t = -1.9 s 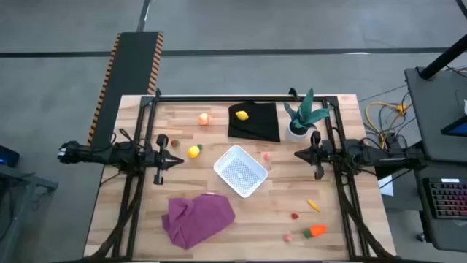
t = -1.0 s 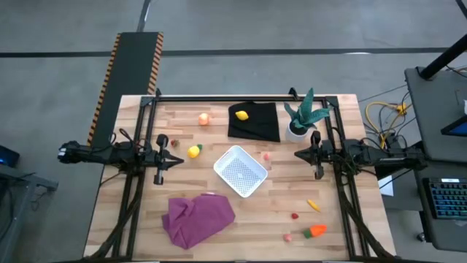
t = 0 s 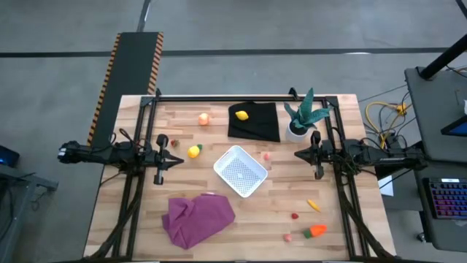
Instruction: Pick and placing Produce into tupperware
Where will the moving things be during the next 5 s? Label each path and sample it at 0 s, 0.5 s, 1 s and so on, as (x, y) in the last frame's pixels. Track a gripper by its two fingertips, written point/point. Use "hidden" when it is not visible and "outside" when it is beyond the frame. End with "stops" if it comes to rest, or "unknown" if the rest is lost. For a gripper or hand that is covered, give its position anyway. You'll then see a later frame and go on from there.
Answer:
robot's left gripper: (183, 160)/(183, 160) (183, 160)/(183, 160) (183, 160)/(183, 160) (183, 159)/(183, 159) (179, 137)/(179, 137) (181, 141)/(181, 141) (183, 150)/(183, 150) (184, 144)/(184, 150) stops
robot's right gripper: (294, 154)/(294, 154) (294, 154)/(294, 154) (294, 154)/(294, 154) (295, 153)/(295, 153) (295, 152)/(295, 152) (295, 152)/(295, 152) (296, 152)/(296, 152) (307, 159)/(304, 150) (309, 160)/(310, 153) (318, 185)/(320, 178) (316, 206)/(320, 199)

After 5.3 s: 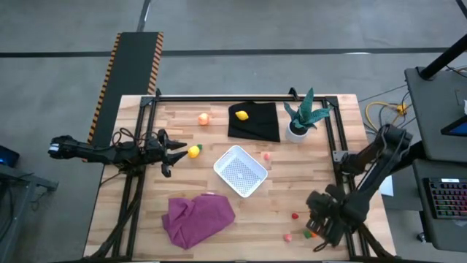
robot's right gripper: (310, 211)/(314, 204) (310, 205)/(315, 199) (309, 205)/(313, 199) (312, 204)/(315, 199) (313, 203)/(313, 203) (288, 190)/(288, 190) (262, 170)/(262, 170) (249, 167)/(249, 167) (250, 169)/(250, 169) (253, 171)/(255, 167) (259, 172)/(262, 165)

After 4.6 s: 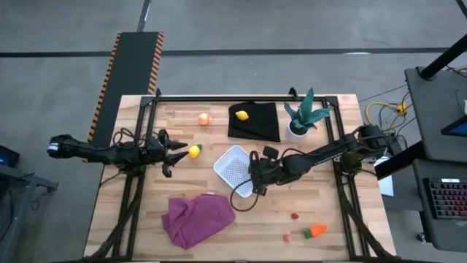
red strawberry: (295, 216) (295, 216) (295, 216) (295, 216) (295, 216) hidden hidden hidden (271, 196) (260, 177) (256, 173)
robot's right gripper: (253, 171)/(255, 166) (263, 176)/(265, 169) (300, 208)/(299, 201) (300, 222)/(299, 207) (295, 222)/(295, 210) (293, 222)/(294, 210) (293, 219)/(294, 213) (287, 218)/(287, 214) (265, 195)/(266, 191) (255, 176)/(256, 173) (256, 176)/(257, 172)

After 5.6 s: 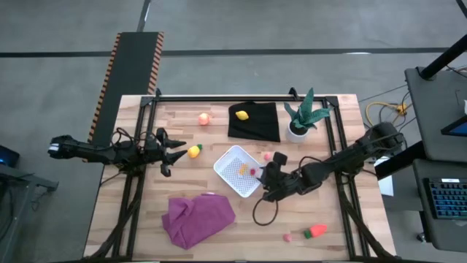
robot's right gripper: (257, 177)/(259, 168) (279, 182)/(280, 173) (300, 221)/(299, 213) (301, 231)/(302, 222) (292, 243)/(294, 228) (288, 244)/(291, 229) (285, 243)/(288, 228) (286, 241)/(287, 232) (285, 234)/(285, 232) (260, 199)/(261, 197) (254, 174)/(255, 172)

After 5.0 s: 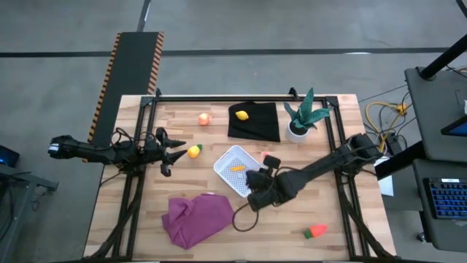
orange toy carrot: (315, 231) (315, 231) (315, 231) (315, 231) (315, 231) (315, 231) (315, 231) (315, 231) (315, 231) (315, 230) (305, 223)
robot's right gripper: (254, 174)/(255, 172) (257, 172)/(258, 171) (258, 175)/(260, 170) (266, 191)/(268, 180) (304, 223)/(298, 202) (324, 236)/(318, 218) (321, 239)/(316, 221) (318, 238)/(314, 221) (318, 237)/(313, 221) (317, 232)/(315, 224) (313, 231)/(311, 224)

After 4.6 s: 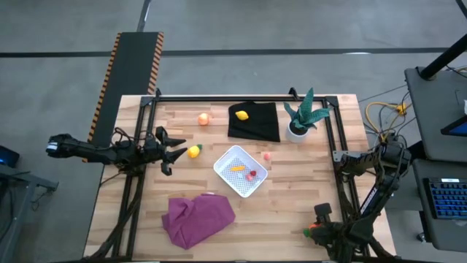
orange toy carrot: (314, 229) (303, 221) (286, 199) (266, 184) (251, 179) (250, 176) (248, 179) (252, 185) stops
robot's right gripper: (317, 232)/(315, 224) (308, 229)/(307, 222) (284, 202)/(286, 195) (267, 181)/(269, 174) (251, 183)/(252, 176) (253, 181)/(252, 174) (253, 181)/(252, 171) (254, 175)/(254, 166) (282, 163)/(283, 155) (282, 164)/(285, 150) (273, 167)/(274, 153)

